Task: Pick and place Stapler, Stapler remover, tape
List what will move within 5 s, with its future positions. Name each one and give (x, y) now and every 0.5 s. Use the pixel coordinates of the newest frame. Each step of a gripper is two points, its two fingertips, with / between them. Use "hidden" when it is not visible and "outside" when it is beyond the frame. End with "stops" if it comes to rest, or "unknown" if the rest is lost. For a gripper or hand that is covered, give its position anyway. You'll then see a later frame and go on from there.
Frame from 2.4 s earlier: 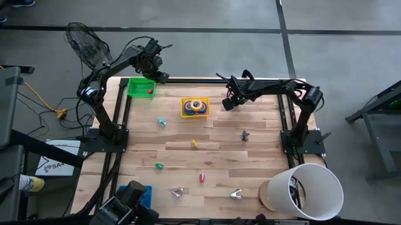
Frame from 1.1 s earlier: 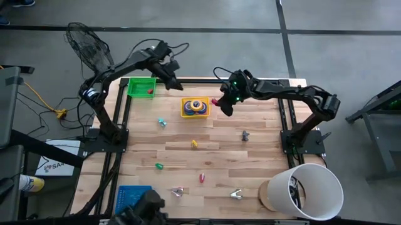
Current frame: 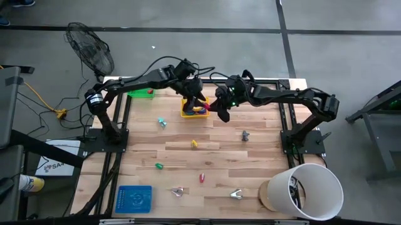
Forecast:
small red stapler: (207, 106) (206, 105) (205, 103) (205, 103) (205, 103) (205, 103) (197, 97) (167, 90) hidden (143, 91) (144, 92)
robot's left gripper: (206, 101)/(205, 106) (206, 102)/(205, 107) (206, 102)/(205, 107) (206, 102)/(205, 107) (206, 103)/(205, 106) (205, 102)/(205, 105) (197, 96)/(198, 99) (169, 87)/(171, 90) (151, 83)/(154, 84) (141, 90)/(145, 91) (140, 88)/(147, 90)

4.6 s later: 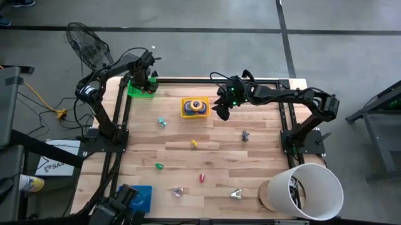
dark grey staple remover: (245, 136) (245, 136) (245, 136) (245, 136) (245, 136) (245, 136) (245, 136) (245, 136) hidden (204, 99) (201, 94)
robot's left gripper: (140, 89)/(145, 91) (140, 86)/(147, 89) (150, 70)/(156, 73) (158, 70)/(163, 73) (159, 70)/(164, 74) (159, 70)/(164, 74) (159, 70)/(164, 74) (159, 70)/(164, 74) (165, 73)/(168, 77) (182, 84)/(182, 89) (198, 90)/(196, 96)
robot's right gripper: (211, 108)/(213, 104) (213, 110)/(216, 106) (220, 112)/(224, 109) (236, 113)/(240, 111) (242, 126)/(250, 123) (240, 136)/(250, 134) (241, 139)/(248, 138) (240, 138)/(245, 137) (217, 127)/(219, 125) (202, 104)/(203, 100) (199, 99)/(200, 95)

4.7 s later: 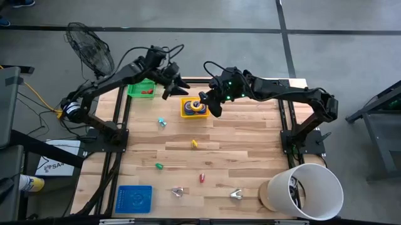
dark grey staple remover: (202, 96) (200, 93) (200, 93) (200, 93) (199, 92) (180, 103) (165, 112) hidden hidden hidden hidden
robot's left gripper: (190, 88)/(188, 94) (201, 88)/(200, 95) (202, 90)/(201, 94) (202, 93)/(201, 94) (200, 90)/(200, 91) (182, 91)/(182, 92) (161, 122)/(162, 124) (155, 139)/(156, 140) (147, 156)/(149, 158) (138, 185)/(139, 186) (130, 193)/(132, 194)
robot's right gripper: (201, 102)/(202, 97) (198, 99)/(199, 94) (197, 98)/(198, 94) (197, 99)/(198, 94) (199, 105)/(202, 96) (208, 109)/(211, 101) (215, 108)/(218, 99) (220, 110)/(222, 101) stops

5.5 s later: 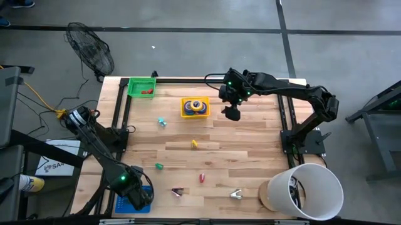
robot's left gripper: (129, 194)/(132, 195) (128, 193)/(135, 195) (128, 190)/(137, 193) (141, 151)/(149, 155) (153, 117)/(159, 124) (164, 110)/(168, 118) (166, 111)/(170, 119) stops
robot's right gripper: (222, 112)/(223, 102) (225, 112)/(226, 102) (235, 112)/(235, 102) (241, 127)/(238, 116) (242, 145)/(240, 133) (243, 173)/(240, 161) (242, 193)/(238, 180) (238, 200)/(235, 188) stops

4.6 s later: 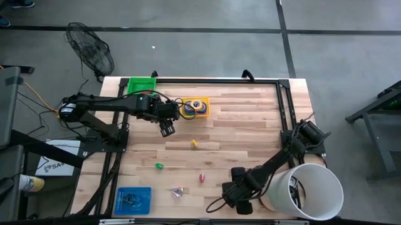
robot's left gripper: (166, 112)/(170, 120) (166, 113)/(170, 121) (166, 112)/(170, 121) (166, 112)/(170, 120) (169, 113)/(173, 121) (191, 116)/(192, 125) (205, 112)/(205, 122) (206, 111)/(206, 122) (207, 110)/(207, 120) (209, 111)/(209, 119) (208, 113)/(208, 118)
robot's right gripper: (238, 201)/(236, 188) (238, 202)/(237, 188) (239, 201)/(236, 188) (239, 196)/(238, 190) (240, 185)/(239, 182) (231, 155)/(231, 151) (219, 129)/(219, 126) (211, 122)/(211, 118) (209, 118)/(209, 114) stops

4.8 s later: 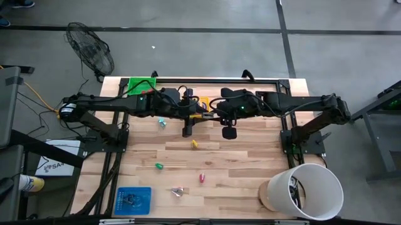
robot's left gripper: (208, 111)/(208, 119) (208, 113)/(208, 117) (204, 112)/(205, 116) (180, 134)/(181, 137) (157, 163)/(158, 166) (141, 188)/(143, 190) (140, 198)/(143, 200) (138, 200)/(141, 202) (137, 204)/(140, 206) (139, 204)/(142, 206) (144, 201)/(147, 202)
robot's right gripper: (210, 118)/(210, 114) (210, 118)/(210, 114) (212, 124)/(213, 110) (223, 121)/(224, 107) (224, 116)/(225, 102) (224, 114)/(225, 100) (223, 114)/(223, 101) (236, 125)/(236, 114) (247, 131)/(248, 122) (250, 137)/(250, 128) (250, 134)/(252, 125)

